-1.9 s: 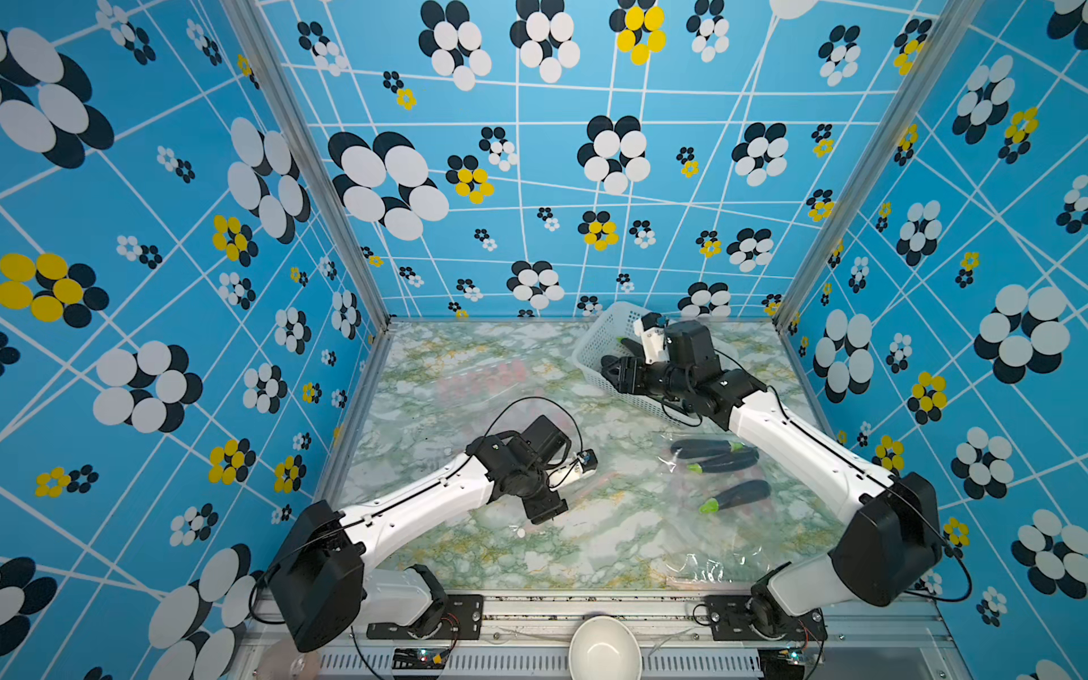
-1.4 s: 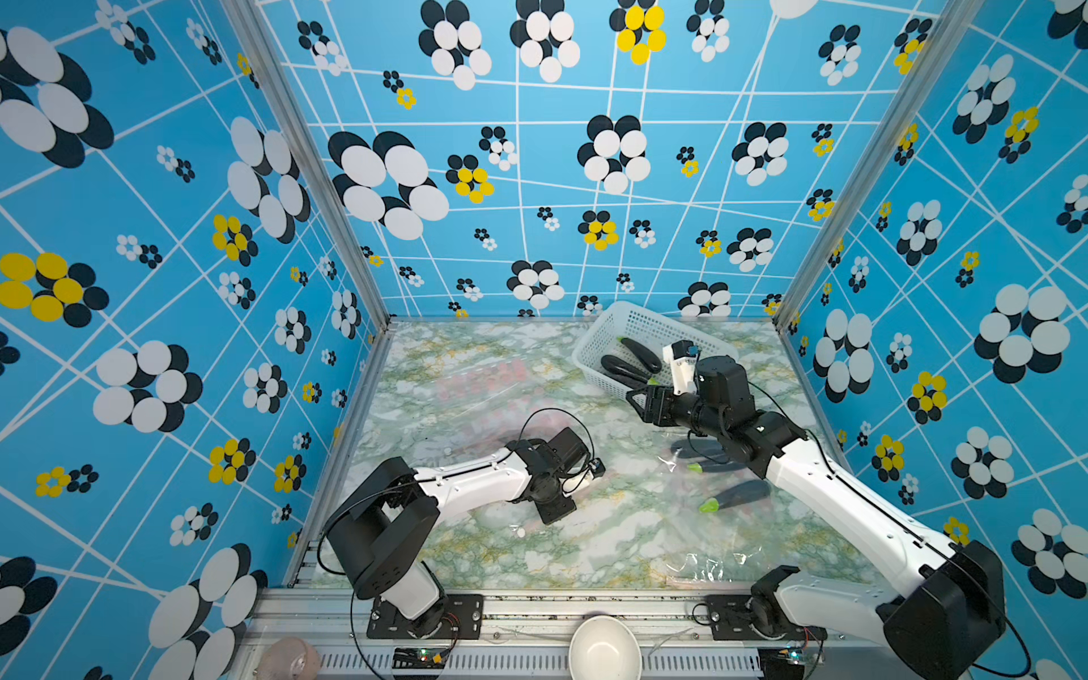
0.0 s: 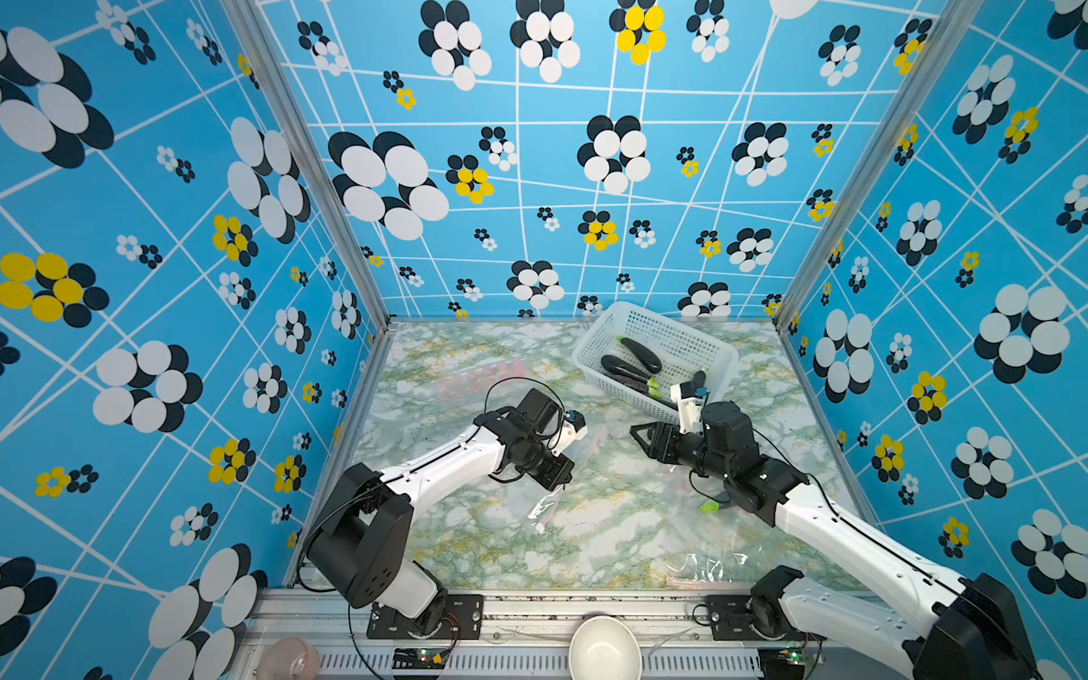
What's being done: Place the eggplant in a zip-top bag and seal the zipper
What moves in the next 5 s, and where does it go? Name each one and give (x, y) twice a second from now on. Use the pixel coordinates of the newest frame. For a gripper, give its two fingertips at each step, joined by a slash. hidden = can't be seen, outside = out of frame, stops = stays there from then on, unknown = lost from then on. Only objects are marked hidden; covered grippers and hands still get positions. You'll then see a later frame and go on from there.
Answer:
robot's right gripper: (631, 430)/(647, 432) (592, 450)/(606, 453) (583, 450)/(593, 453) (581, 447)/(591, 450) (585, 452)/(593, 455) (585, 453)/(592, 455) (583, 452)/(590, 454) (582, 455)/(590, 458) (588, 457)/(589, 458) (582, 454)/(582, 455) (579, 452)/(579, 452)

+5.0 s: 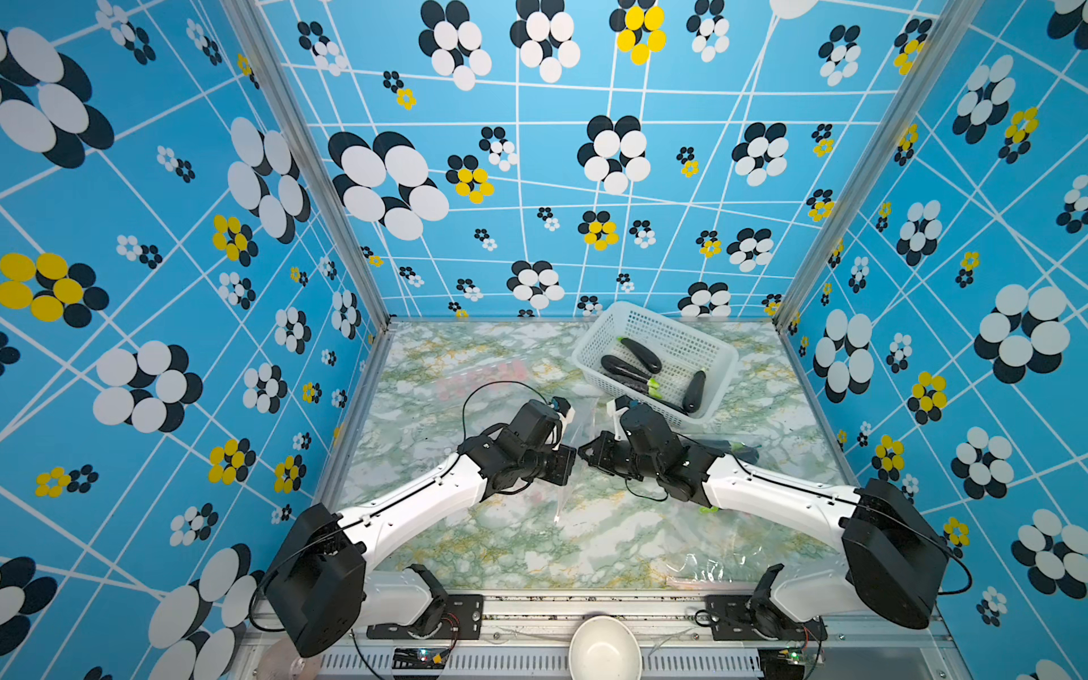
clear zip-top bag: (539, 456) (525, 420) (508, 433) (508, 441) stops
robot's left gripper: (574, 458)/(574, 458) (537, 430)/(537, 430) (518, 437)/(518, 437) (524, 440)/(524, 440) (516, 458)/(524, 457) (510, 455)/(510, 455) (514, 452)/(515, 452) (522, 462)/(522, 462) stops
robot's right gripper: (579, 452)/(579, 452) (592, 454)/(592, 454) (545, 427)/(555, 431) (537, 457)/(545, 460) (540, 446)/(541, 447) (547, 445)/(547, 445) (559, 456)/(561, 457) (562, 453)/(579, 457) (626, 383)/(645, 388) (662, 366)/(684, 366) (678, 369)/(703, 374)

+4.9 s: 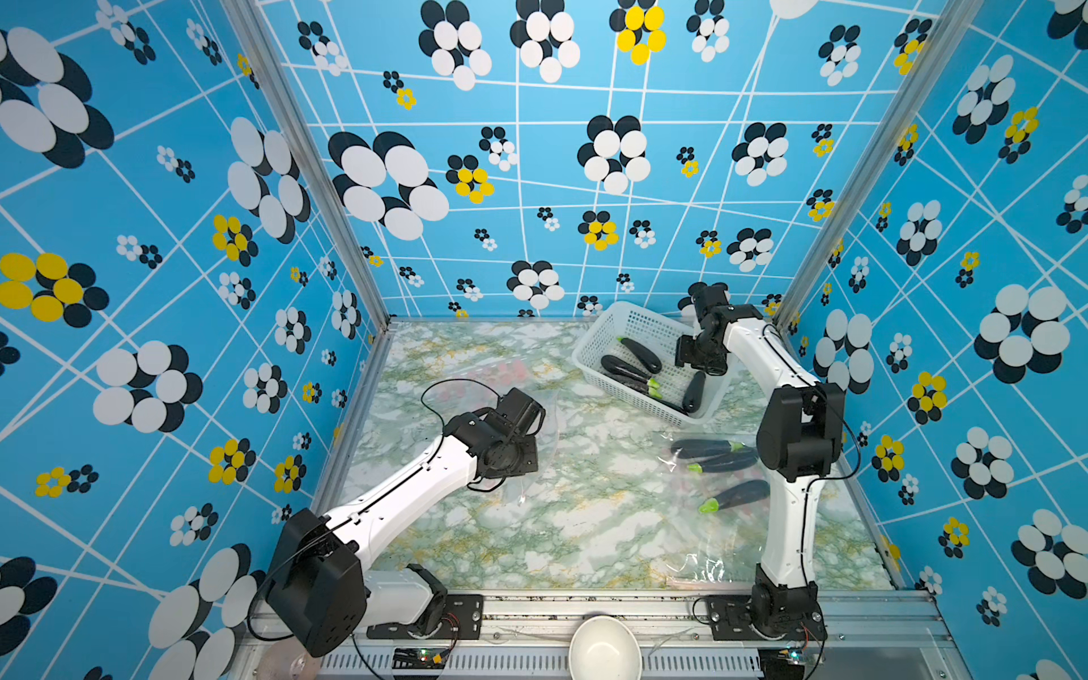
dark eggplant with green stem: (694, 391) (694, 391) (689, 389) (679, 388) (643, 392) (585, 404) (558, 410) (550, 412) (526, 436) (515, 448) (514, 450)
robot's left gripper: (523, 461)/(523, 461) (522, 460)/(522, 460) (520, 461)/(520, 461) (521, 462)/(522, 462) (526, 460)/(527, 460) (535, 458)/(535, 458) (539, 450)/(539, 450) (538, 442)/(538, 442) stops
robot's right gripper: (678, 364)/(702, 368) (679, 379)/(704, 386) (679, 386)/(694, 391) (682, 378)/(696, 382) (654, 369)/(667, 373) (562, 398)/(574, 398) (546, 400)/(558, 399) (540, 406)/(553, 405) (537, 409)/(558, 407) (562, 388)/(584, 385) (635, 337)/(659, 338)

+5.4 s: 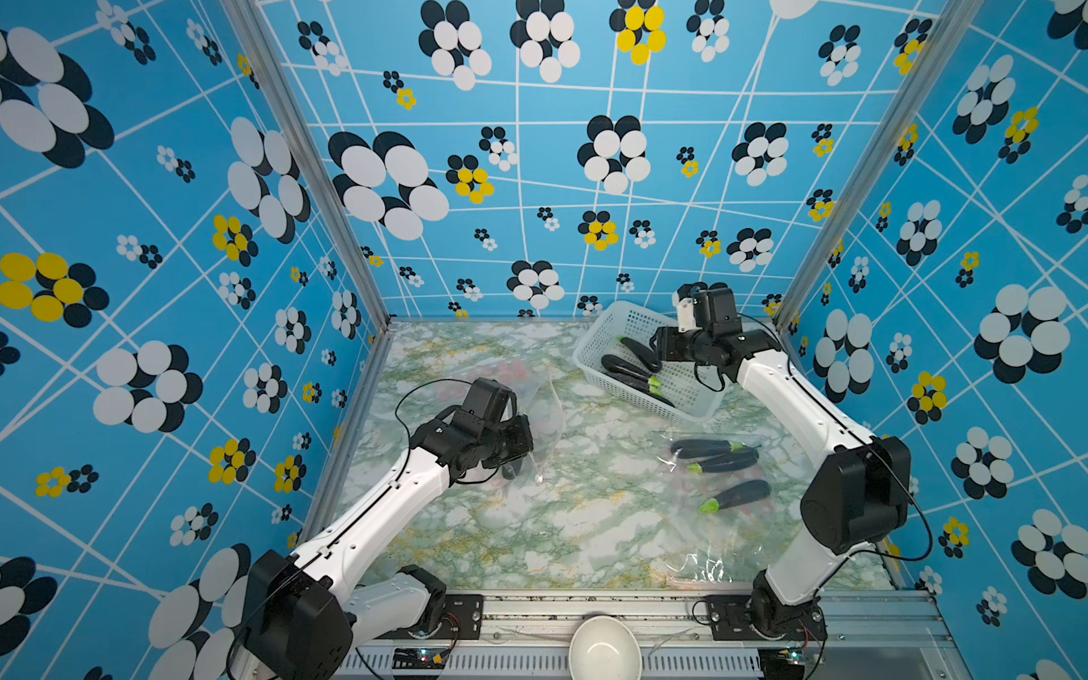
dark eggplant with green stem: (641, 355) (641, 355) (641, 355) (642, 355) (644, 353) (634, 357) (603, 368) (569, 381) (556, 394) (551, 406) (551, 409)
robot's right gripper: (651, 342)/(674, 343) (651, 343)/(672, 344) (642, 354)/(663, 355) (640, 355)/(659, 356) (640, 359)/(655, 360) (649, 353)/(664, 354) (627, 359)/(641, 362) (561, 399)/(571, 405) (546, 411)/(555, 421) (542, 418)/(552, 429) (538, 419)/(551, 431)

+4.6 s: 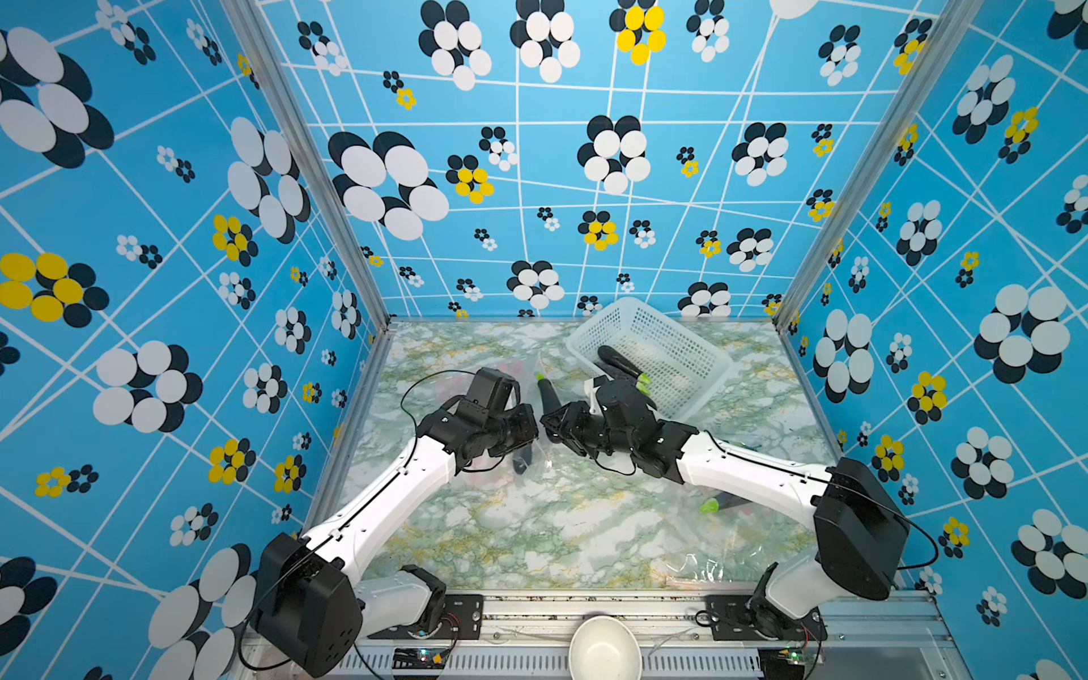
dark eggplant with green stem: (551, 408) (551, 409) (549, 412) (543, 421) (537, 423) (512, 428) stops
dark eggplant with green stem: (622, 365) (622, 365) (622, 365) (622, 365) (622, 365) (622, 365) (622, 365) (628, 362) (635, 356) (637, 350) (596, 366)
robot's left gripper: (537, 428)/(537, 428) (540, 426)/(541, 425) (540, 425)/(540, 425) (539, 425)/(540, 424) (535, 419)/(535, 419) (521, 416)/(522, 416) stops
robot's right gripper: (542, 420)/(552, 431) (537, 417)/(550, 430) (541, 421)/(559, 434) (546, 418)/(566, 431) (599, 376)/(620, 387) (636, 374)/(661, 378) (622, 355)/(644, 355) (615, 358)/(634, 358) (623, 358)/(635, 359) (639, 335)/(652, 337) (581, 367)/(592, 371)

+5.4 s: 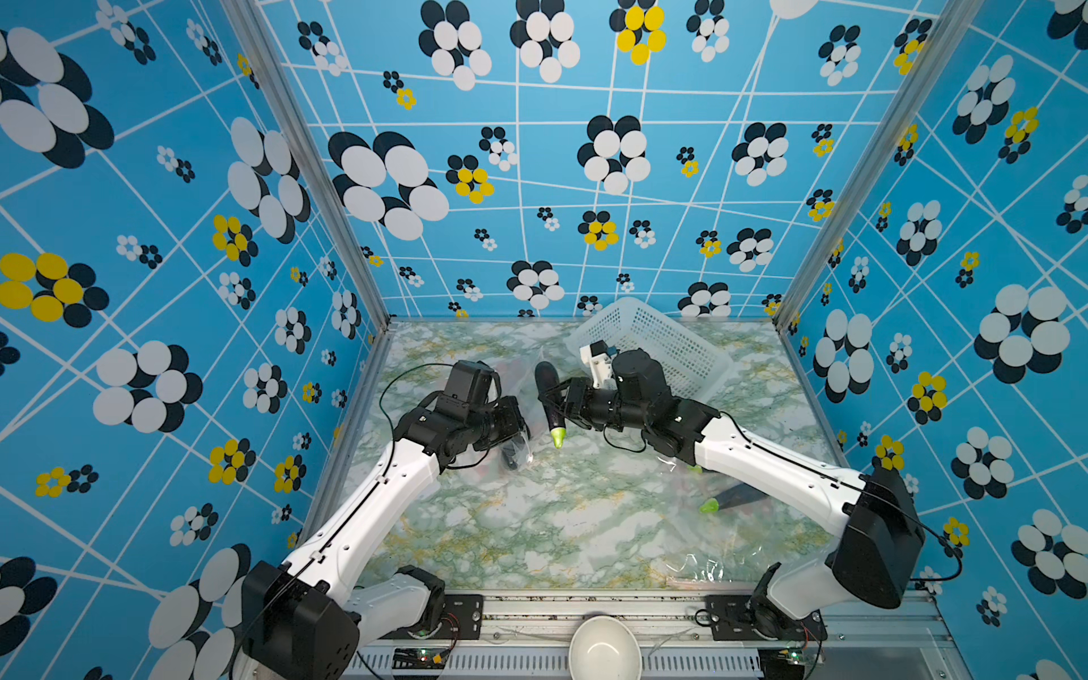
clear zip-top bag: (512, 418) (512, 420) (512, 420) (512, 420) (515, 422) (515, 422) (520, 420) (542, 407) (591, 384) stops
dark eggplant with green stem: (508, 442) (508, 442) (506, 443) (505, 444) (505, 445) (506, 446) (511, 447) (535, 444) (577, 436) stops
dark eggplant with green stem: (515, 433) (513, 433) (512, 433) (512, 434) (512, 435) (512, 436) (516, 437) (538, 436) (581, 431) stops
dark eggplant with green stem: (551, 401) (542, 406) (543, 404) (540, 407) (525, 422) (525, 422) (526, 420) (539, 413) (581, 413) stops
robot's left gripper: (523, 420)/(523, 420) (525, 422)/(525, 422) (525, 421)/(525, 421) (526, 419)/(526, 419) (527, 419)/(527, 419) (527, 419)/(527, 419) (526, 417)/(526, 417) (519, 392)/(535, 387) (512, 388)/(532, 396) (557, 427)/(574, 456) (553, 410)/(569, 429)
robot's right gripper: (539, 397)/(550, 404) (532, 398)/(544, 408) (533, 398)/(550, 410) (535, 395)/(554, 405) (542, 392)/(562, 400) (554, 400)/(572, 405) (551, 408)/(556, 410) (553, 378)/(553, 379) (587, 363)/(587, 363) stops

